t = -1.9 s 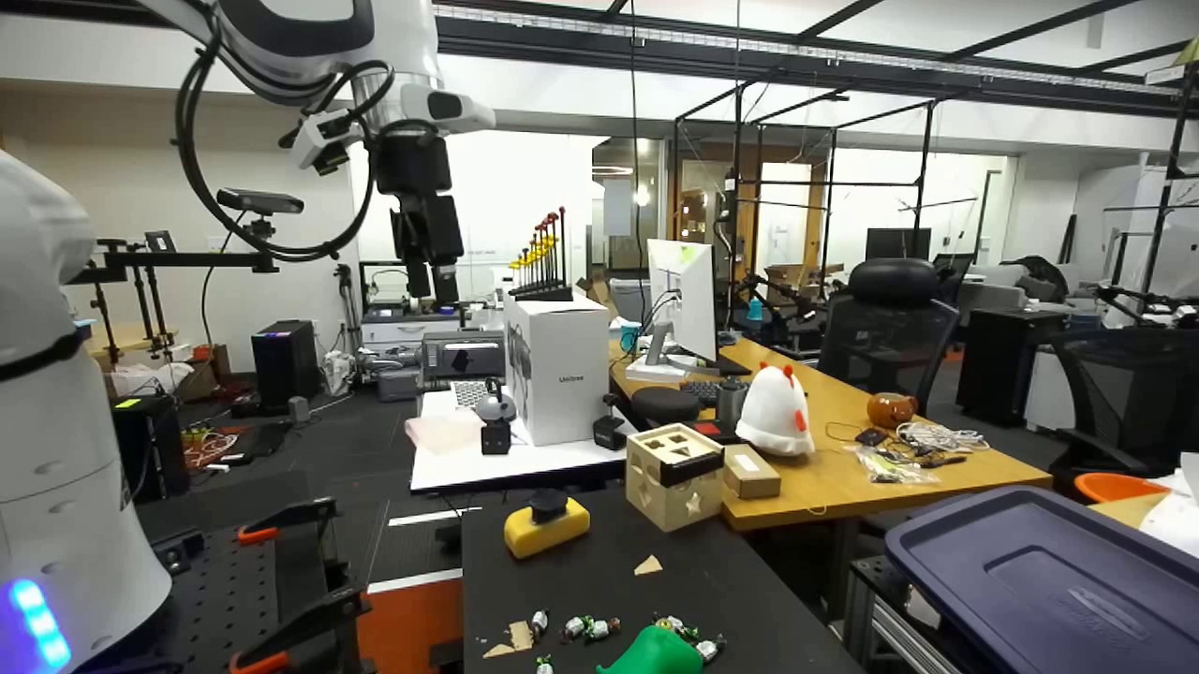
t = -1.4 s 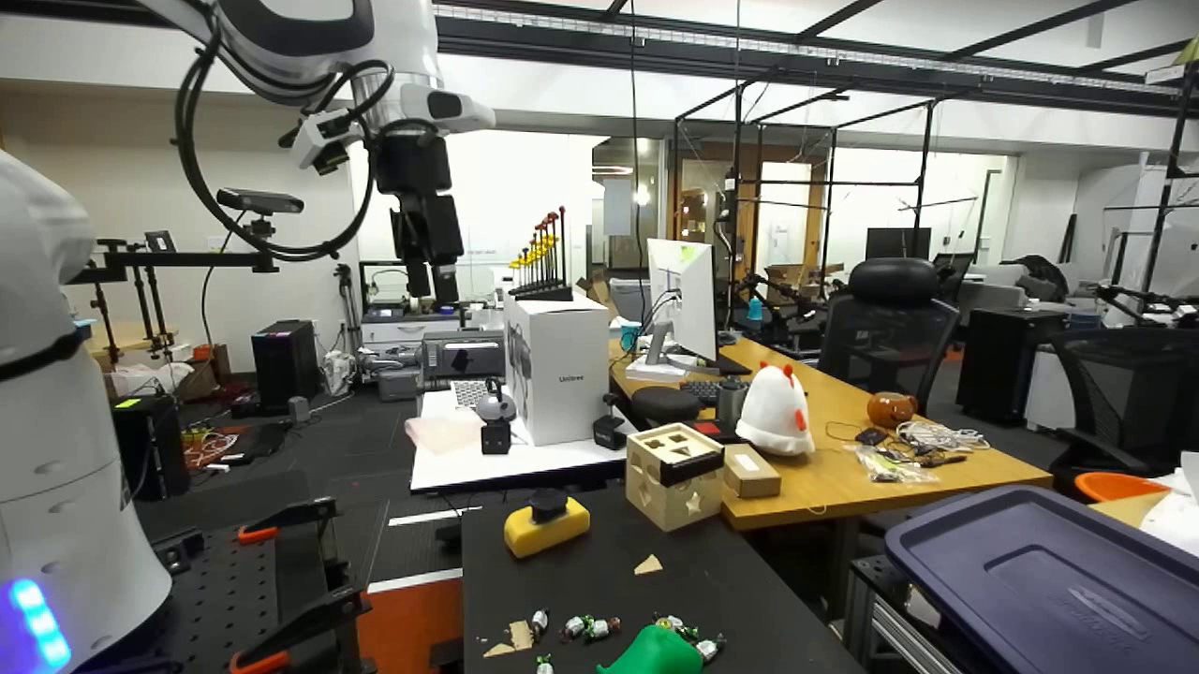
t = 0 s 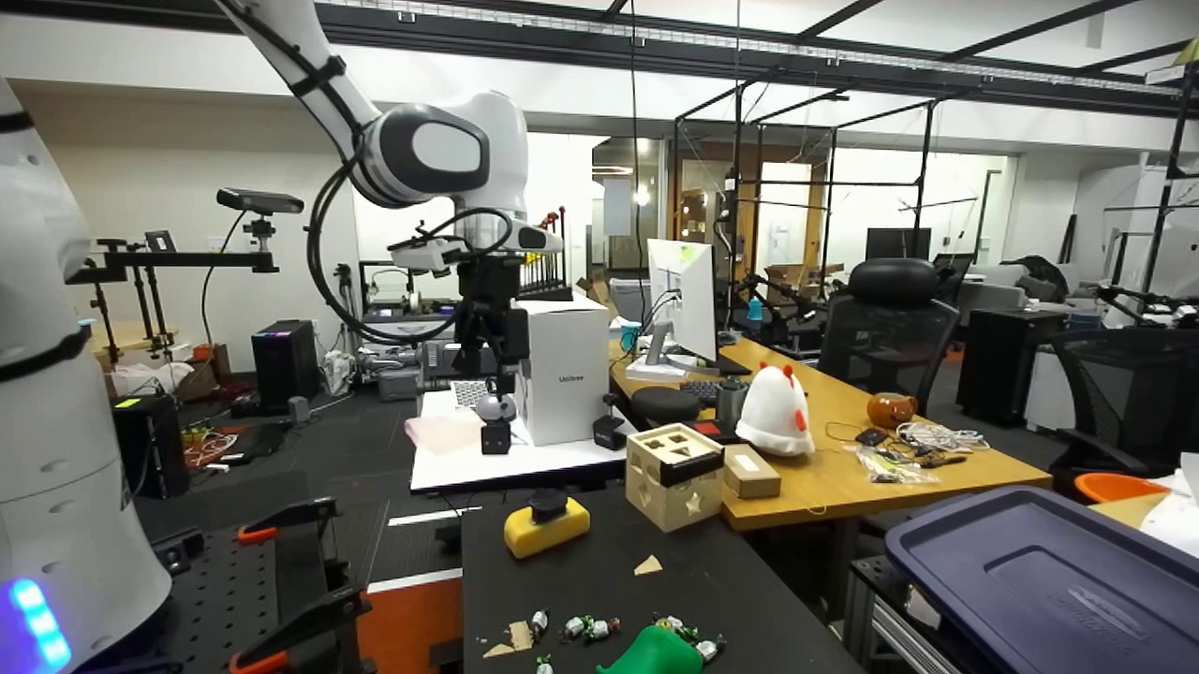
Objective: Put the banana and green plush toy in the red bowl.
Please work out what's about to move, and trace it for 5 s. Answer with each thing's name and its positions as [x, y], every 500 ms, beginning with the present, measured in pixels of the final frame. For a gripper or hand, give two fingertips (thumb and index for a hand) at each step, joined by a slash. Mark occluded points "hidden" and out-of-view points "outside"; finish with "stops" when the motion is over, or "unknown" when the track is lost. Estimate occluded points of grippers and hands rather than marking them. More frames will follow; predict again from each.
gripper: [507, 391]/[475, 378] [529, 431]/[504, 412] [548, 468]/[533, 441] [583, 523]/[586, 486] [606, 576]/[627, 532] [606, 617]/[646, 572] [594, 647]/[636, 601] [595, 646]/[637, 600] [595, 646]/[637, 601] [599, 661]/[645, 614] outside

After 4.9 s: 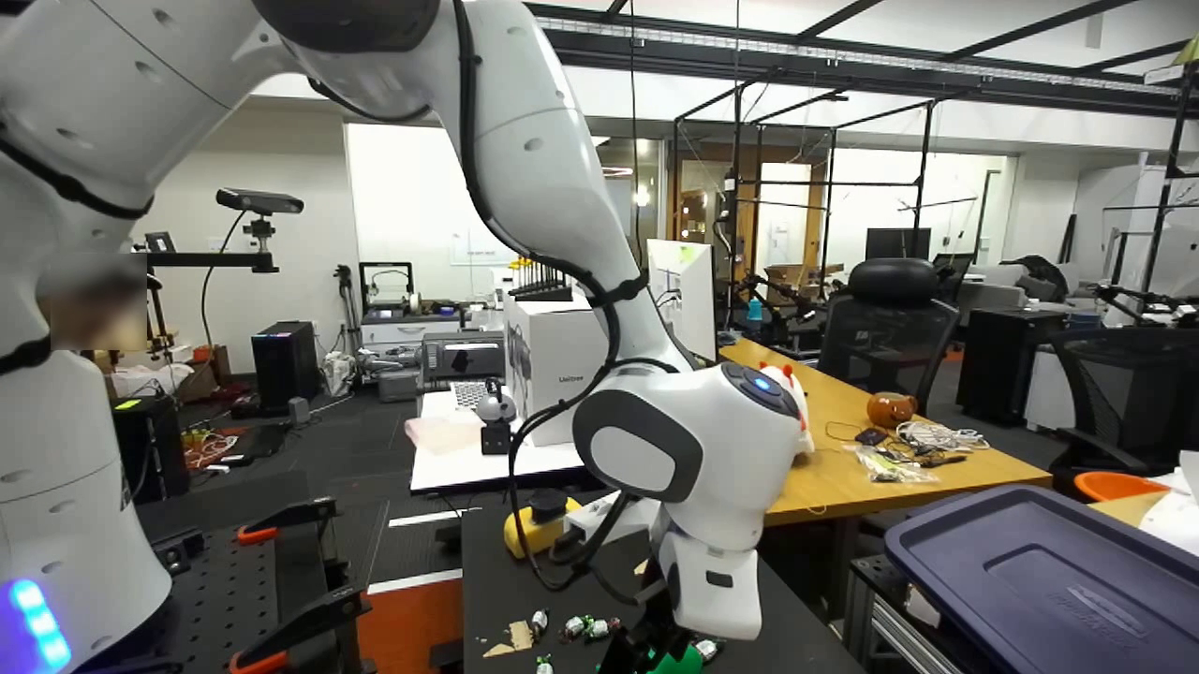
gripper: outside/[673, 658] outside outside outside outside outside outside outside outside outside outside

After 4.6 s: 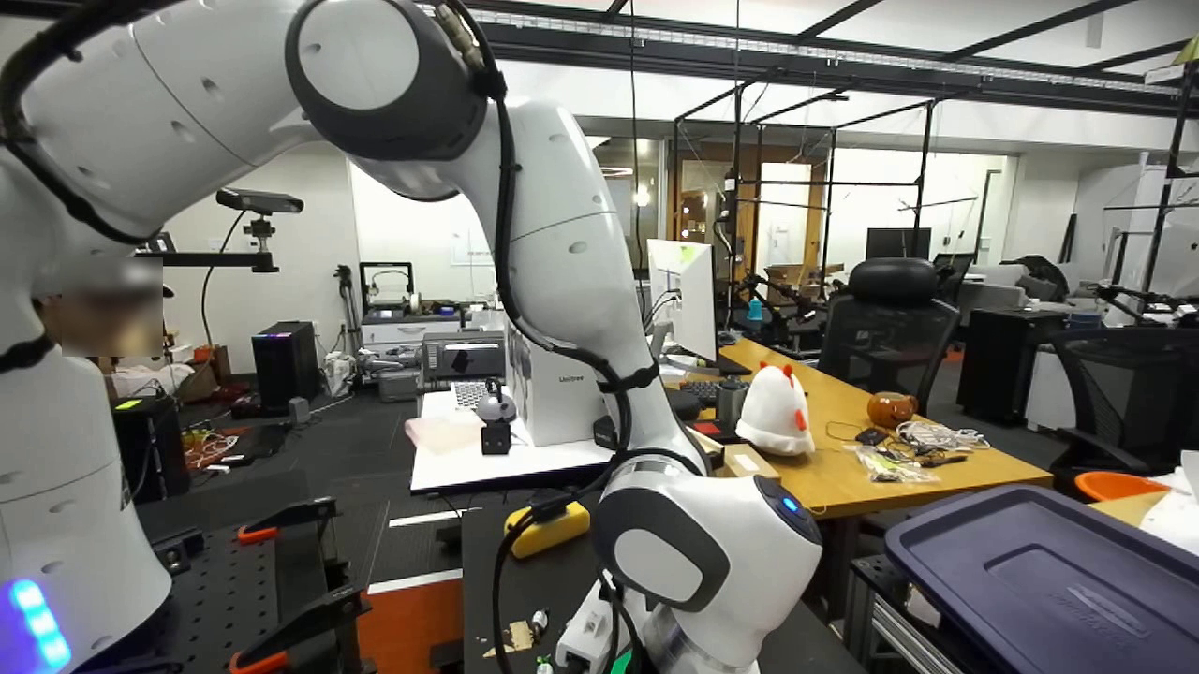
green plush toy: [654, 661] [654, 661] hidden hidden [736, 655] [736, 655] [736, 655] [737, 659] [744, 668] hidden hidden

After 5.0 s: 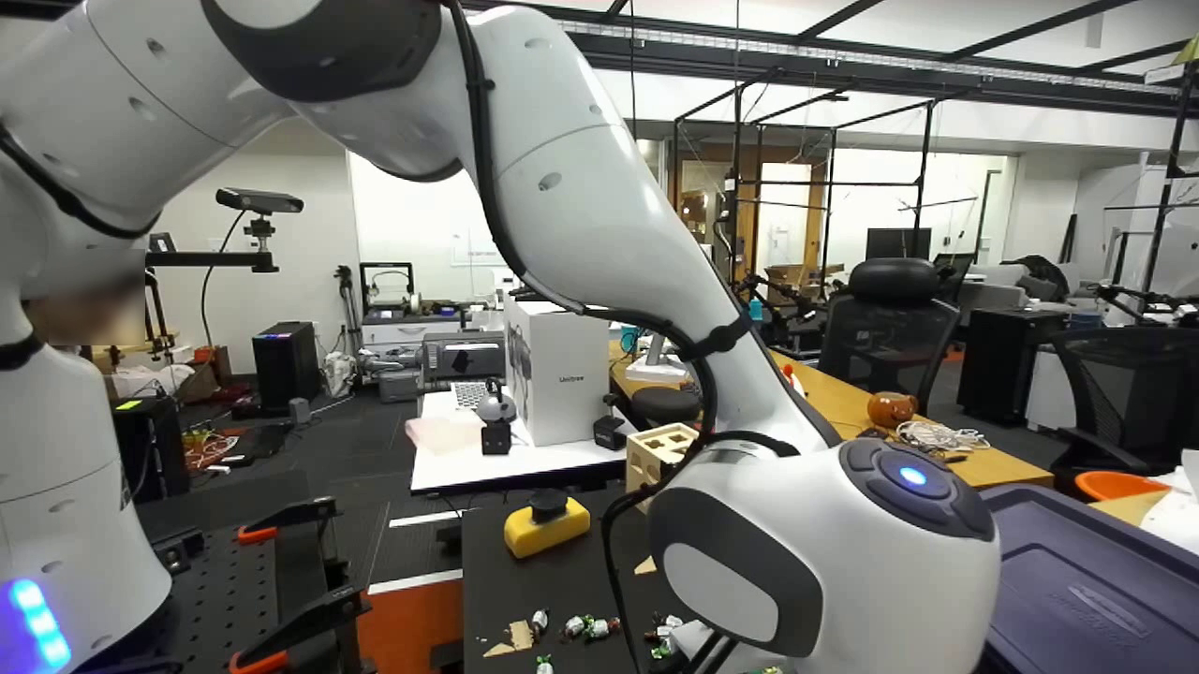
human hand: outside outside outside outside [124, 423]/[148, 434] [138, 437]/[169, 450] [144, 450]/[174, 463] outside outside outside outside
gripper: outside outside outside outside/[744, 646] [690, 650]/[729, 603] [697, 644]/[731, 597] [717, 662]/[747, 614] outside/[755, 651] outside/[755, 668] outside outside

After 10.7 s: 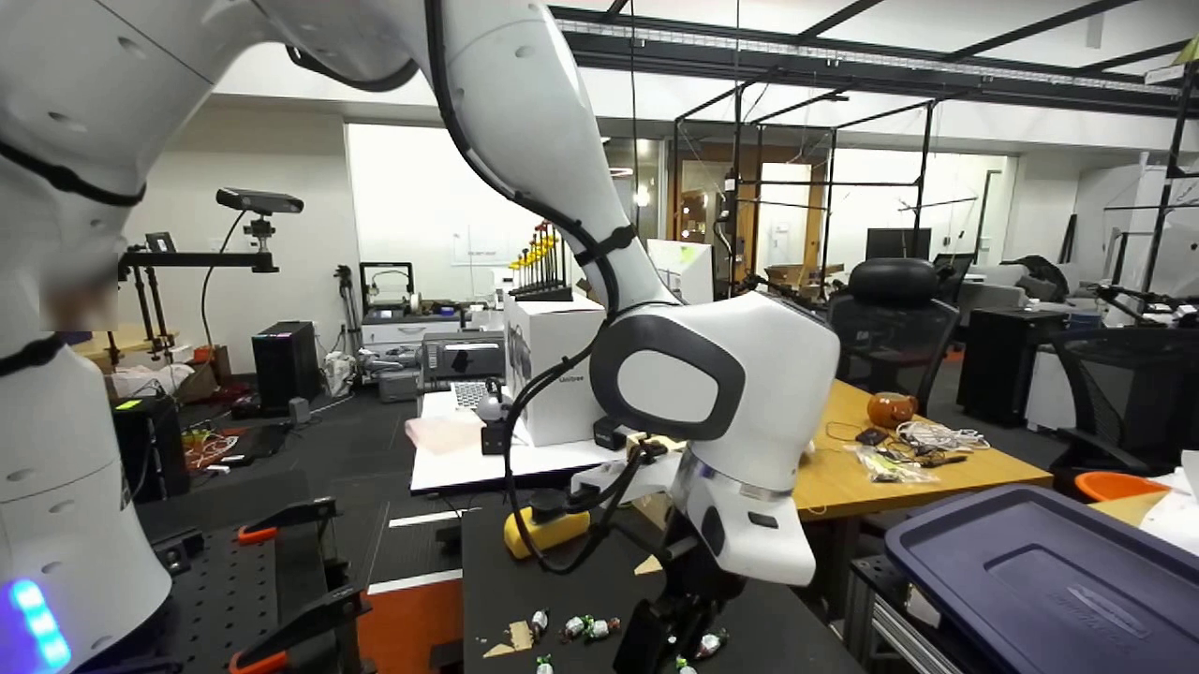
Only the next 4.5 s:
human hand: outside outside [77, 324]/[96, 333] [75, 325]/[93, 337] [75, 326]/[92, 339] [81, 295]/[102, 310] [107, 285]/[130, 292] [138, 280]/[162, 278] [143, 280]/[167, 274] [131, 281]/[154, 277]
gripper: outside/[685, 658] [608, 650]/[633, 600] [597, 615]/[601, 568] [587, 572]/[570, 530] [591, 534]/[564, 495] [591, 480]/[559, 443] [577, 440]/[546, 408] [586, 415]/[557, 392] [621, 414]/[586, 402] [636, 413]/[601, 402]

